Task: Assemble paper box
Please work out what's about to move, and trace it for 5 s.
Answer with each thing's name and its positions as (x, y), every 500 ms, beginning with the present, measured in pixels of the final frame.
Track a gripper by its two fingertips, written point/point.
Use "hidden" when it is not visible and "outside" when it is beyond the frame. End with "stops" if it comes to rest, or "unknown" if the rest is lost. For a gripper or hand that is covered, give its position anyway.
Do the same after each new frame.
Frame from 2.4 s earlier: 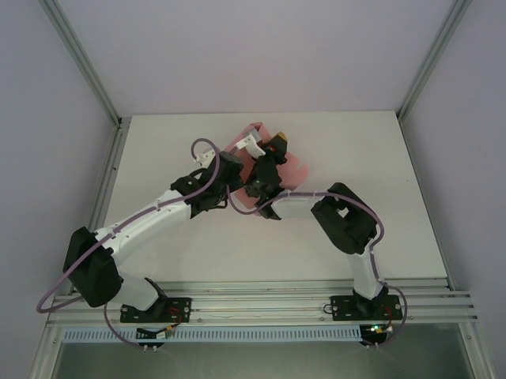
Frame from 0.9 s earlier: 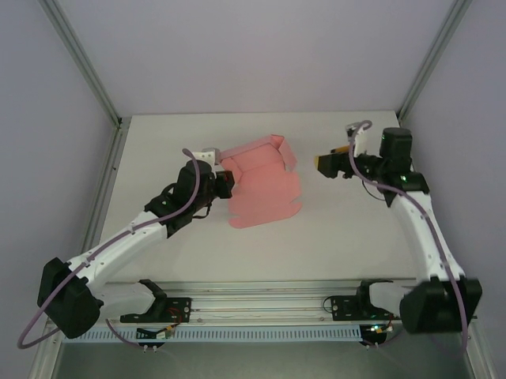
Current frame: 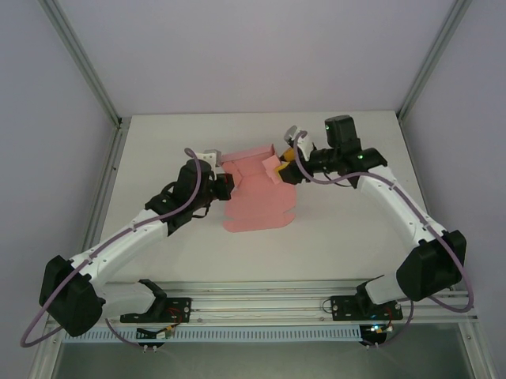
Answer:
pink paper box: (259, 188) (261, 178) (258, 173) (264, 178) (267, 178) (269, 178) (268, 178) (264, 178) (259, 178) (254, 178) (248, 177)
robot's left gripper: (232, 176)/(232, 176) (233, 179)/(233, 179) (227, 174)/(227, 174) (224, 177)/(227, 175) (170, 188)/(195, 178) (218, 173)/(226, 171) (235, 172)/(239, 172) (237, 168)/(244, 168) (235, 162)/(237, 162) (226, 157)/(227, 157) (222, 159)/(223, 159)
robot's right gripper: (276, 171)/(282, 159) (275, 151)/(275, 151) (272, 143)/(272, 143) (284, 150)/(284, 150) (294, 155)/(294, 155) (287, 157)/(287, 157) (288, 159)/(288, 159) (288, 158)/(288, 158) (287, 159)/(287, 159) (281, 160)/(281, 160) (276, 163)/(276, 163)

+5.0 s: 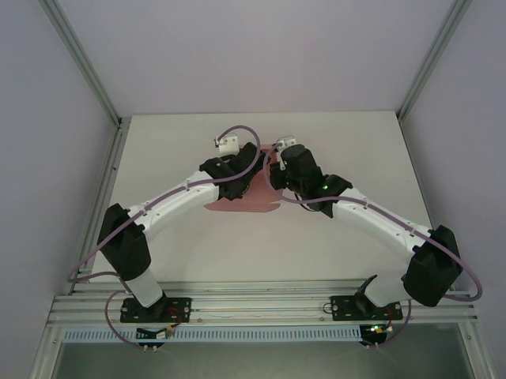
pink paper box: (248, 177) (253, 182) (258, 196) (268, 223) (273, 222) (274, 221) (274, 221) (267, 223) (260, 209) stops
robot's left gripper: (222, 160)/(223, 160) (215, 163)/(228, 162) (201, 163)/(232, 165) (177, 169)/(208, 166) (170, 190)/(197, 181) (173, 189)/(200, 181) (180, 190)/(206, 182) (182, 188)/(207, 181) (193, 188)/(217, 189) (202, 191)/(223, 200) (224, 192)/(236, 200)
robot's right gripper: (276, 164)/(276, 164) (281, 165)/(281, 165) (274, 169)/(274, 169) (269, 205)/(269, 204) (269, 209)/(267, 199) (255, 193)/(257, 163) (291, 209)/(322, 203) (285, 208)/(285, 208) (271, 185)/(271, 185) (271, 188)/(268, 174) (293, 191)/(296, 176)

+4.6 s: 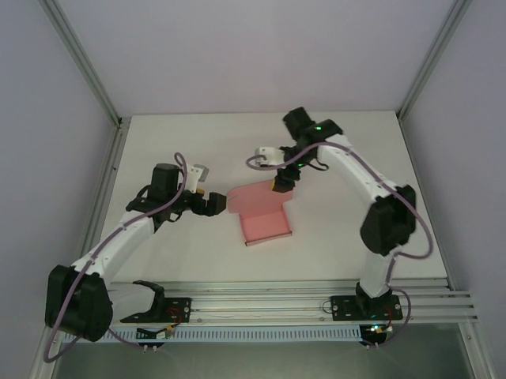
pink paper box: (263, 211) (263, 211) (263, 211) (261, 209) (256, 194) (249, 191) (244, 200) (240, 209) (236, 215) stops
robot's left gripper: (205, 189)/(225, 199) (227, 190)/(237, 198) (231, 196)/(239, 203) (234, 201)/(234, 201) (238, 178)/(238, 178) (235, 176)/(235, 176) (231, 188)/(231, 188) (222, 205)/(234, 206) (190, 214)/(217, 214) (191, 209)/(215, 199) (203, 214)/(219, 207)
robot's right gripper: (275, 186)/(274, 167) (290, 192)/(294, 178) (289, 194)/(291, 186) (287, 192)/(287, 192) (283, 173)/(283, 172) (273, 179)/(274, 179) (271, 195)/(271, 195) (265, 203)/(265, 203) (259, 205)/(259, 205) (257, 205)/(257, 205) (248, 230)/(266, 218)

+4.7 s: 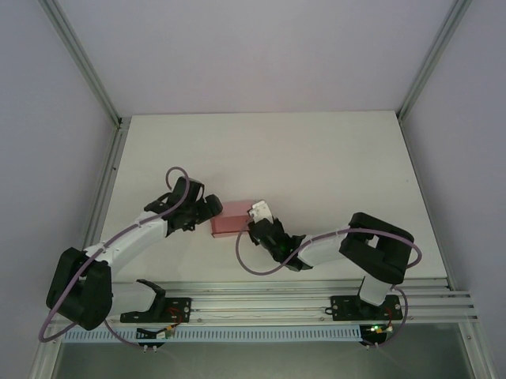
pink paper box: (234, 218) (236, 217) (239, 216) (241, 216) (243, 220) (244, 225) (247, 226) (247, 226) (249, 220) (259, 214) (265, 212)
robot's left gripper: (196, 214)/(217, 205) (206, 212)/(221, 206) (213, 215)/(225, 212) (214, 214)/(228, 211) (209, 214)/(230, 209) (216, 228)/(232, 222) (226, 223)/(231, 222) (226, 224)/(229, 223) (225, 220)/(234, 216) (237, 188)/(257, 210) (246, 202)/(256, 231)
robot's right gripper: (253, 216)/(260, 213) (251, 238)/(273, 219) (252, 199)/(279, 197) (258, 215)/(281, 216) (265, 205)/(287, 209) (262, 222)/(277, 223) (263, 219)/(282, 221) (261, 220)/(275, 228) (256, 214)/(262, 219) (274, 202)/(279, 212) (274, 202)/(278, 214)

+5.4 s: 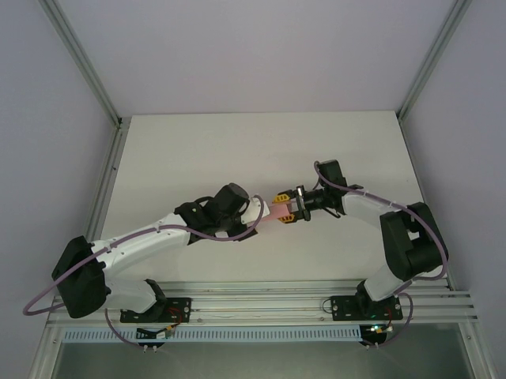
pink paper box: (265, 212) (266, 212) (259, 220) (260, 220) (261, 220) (261, 220) (260, 219) (260, 219) (259, 219) (255, 220) (248, 223)
robot's left gripper: (247, 204)/(254, 224) (252, 209)/(255, 221) (243, 218)/(245, 228) (248, 213)/(248, 223) (248, 214)/(247, 224) (248, 214)/(248, 224) (248, 213)/(249, 223) (248, 213)/(249, 223) (248, 213)/(249, 222) (248, 207)/(250, 222) (248, 183)/(257, 207)
robot's right gripper: (274, 202)/(277, 214) (274, 199)/(278, 219) (316, 169)/(336, 175) (291, 205)/(298, 194) (287, 211)/(290, 205) (286, 207)/(286, 207) (284, 205)/(284, 205) (284, 204)/(284, 204) (284, 206)/(284, 206) (281, 208)/(281, 208) (274, 209)/(274, 209)

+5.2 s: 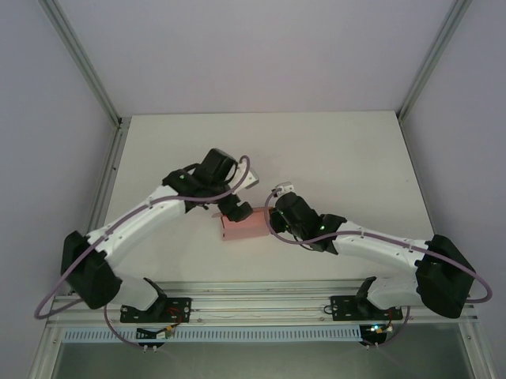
robot's left gripper: (234, 181)/(248, 206) (214, 197)/(226, 207) (217, 204)/(223, 209) (223, 206)/(223, 206) (229, 202)/(229, 202) (230, 201)/(230, 201) (230, 201)/(230, 201) (229, 208)/(229, 208) (232, 202)/(232, 202) (231, 214)/(231, 214) (232, 213)/(232, 213)

